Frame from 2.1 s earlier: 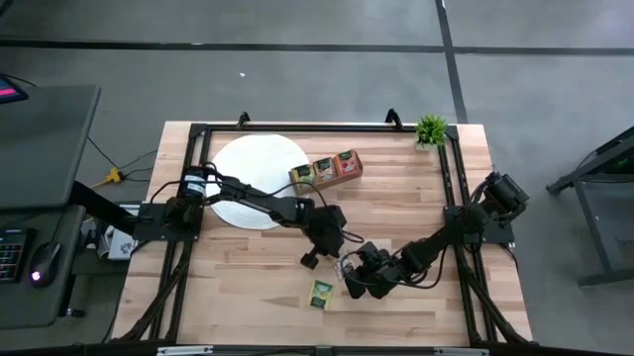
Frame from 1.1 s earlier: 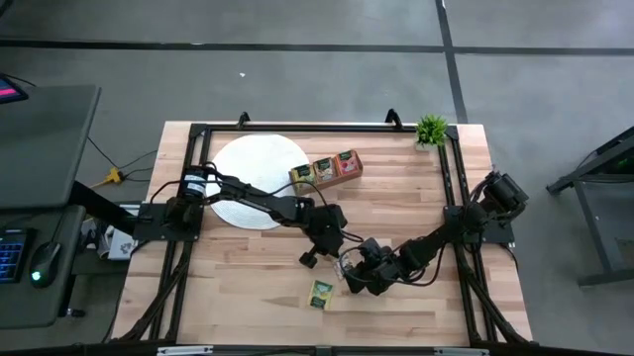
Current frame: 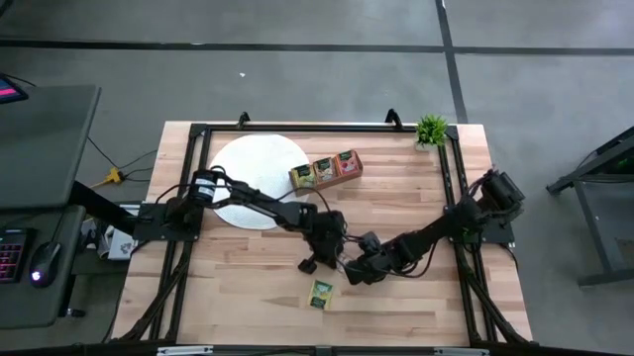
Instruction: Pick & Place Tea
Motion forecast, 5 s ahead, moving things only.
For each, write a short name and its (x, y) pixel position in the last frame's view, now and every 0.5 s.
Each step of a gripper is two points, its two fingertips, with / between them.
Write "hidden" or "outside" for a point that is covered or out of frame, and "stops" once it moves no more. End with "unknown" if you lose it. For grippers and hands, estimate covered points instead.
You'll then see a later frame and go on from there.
grey tea packet: (344, 263) (343, 260) (343, 259) (343, 259) (343, 258) (343, 256) hidden hidden hidden hidden (325, 171)
robot's left gripper: (332, 269)/(332, 269) (336, 270)/(336, 270) (340, 266)/(340, 266) (341, 265)/(341, 265) (341, 266)/(341, 266) (340, 263)/(340, 264) (339, 248)/(338, 249) (326, 187)/(325, 188) (312, 187)/(312, 189) (301, 171)/(301, 173) (281, 164)/(281, 165)
robot's right gripper: (359, 262)/(359, 262) (356, 253)/(356, 253) (359, 253)/(364, 251) (356, 257)/(367, 254) (351, 258)/(360, 255) (358, 258)/(358, 258) (361, 251)/(361, 251) (369, 203)/(369, 203) (351, 149)/(351, 149) (333, 158)/(333, 158) (330, 162)/(330, 162)

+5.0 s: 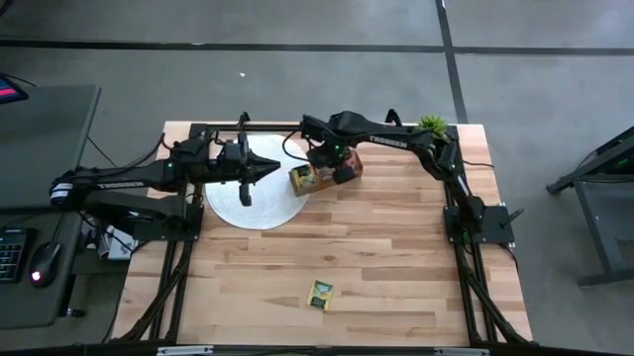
robot's left gripper: (281, 164)/(281, 165) (278, 168)/(278, 169) (266, 168)/(266, 170) (258, 167)/(258, 169) (258, 169)/(258, 170) (257, 176)/(257, 177) (271, 217)/(270, 218) (273, 239)/(273, 241) (280, 256)/(280, 257) (301, 274)/(301, 275) (303, 284)/(303, 285)
robot's right gripper: (330, 162)/(330, 162) (325, 168)/(325, 168) (332, 165)/(332, 165) (327, 169)/(327, 168) (329, 173)/(326, 165) (331, 177)/(329, 167) (326, 217)/(326, 207) (323, 246)/(322, 239) (329, 277)/(329, 277) (335, 294)/(335, 294) (322, 288)/(322, 288)

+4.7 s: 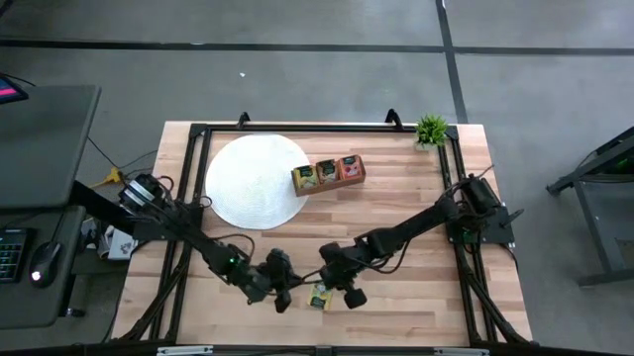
green tea packet: (320, 294) (320, 295) (320, 297) (318, 294) (311, 275) (306, 264) stops
robot's left gripper: (303, 280)/(304, 281) (300, 285)/(300, 287) (298, 285)/(298, 287) (295, 286)/(296, 287) (291, 283)/(291, 284) (291, 268)/(291, 269) (293, 265)/(295, 266) (290, 264)/(299, 269) (297, 266)/(306, 269) (300, 266)/(300, 267) (297, 266)/(297, 266)
robot's right gripper: (327, 290)/(327, 290) (323, 292)/(323, 292) (322, 288)/(322, 288) (322, 289)/(322, 289) (314, 266)/(314, 266) (314, 259)/(314, 259) (313, 259)/(313, 259) (313, 260)/(313, 260) (313, 261)/(313, 261) (312, 262)/(312, 262) (317, 260)/(317, 260)

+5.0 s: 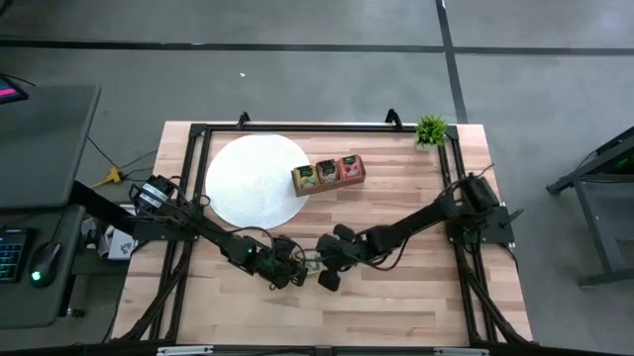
green tea packet: (309, 263) (306, 261) hidden hidden hidden hidden hidden hidden (303, 175) stops
robot's left gripper: (297, 266)/(297, 266) (299, 260)/(299, 260) (309, 231)/(309, 231) (300, 175)/(300, 175) (297, 163)/(297, 163) (301, 169)/(301, 169) (302, 171)/(301, 174) (302, 165)/(296, 176) (293, 159)/(293, 172) (259, 171)/(262, 183) (260, 169)/(263, 181)
robot's right gripper: (317, 260)/(317, 260) (339, 235)/(339, 234) (359, 214)/(359, 214) (379, 215)/(379, 214) (379, 212)/(380, 212) (378, 211)/(378, 211) (378, 212)/(378, 211) (378, 210)/(379, 209) (407, 195)/(407, 195) (401, 188)/(402, 188) (398, 174)/(398, 173)

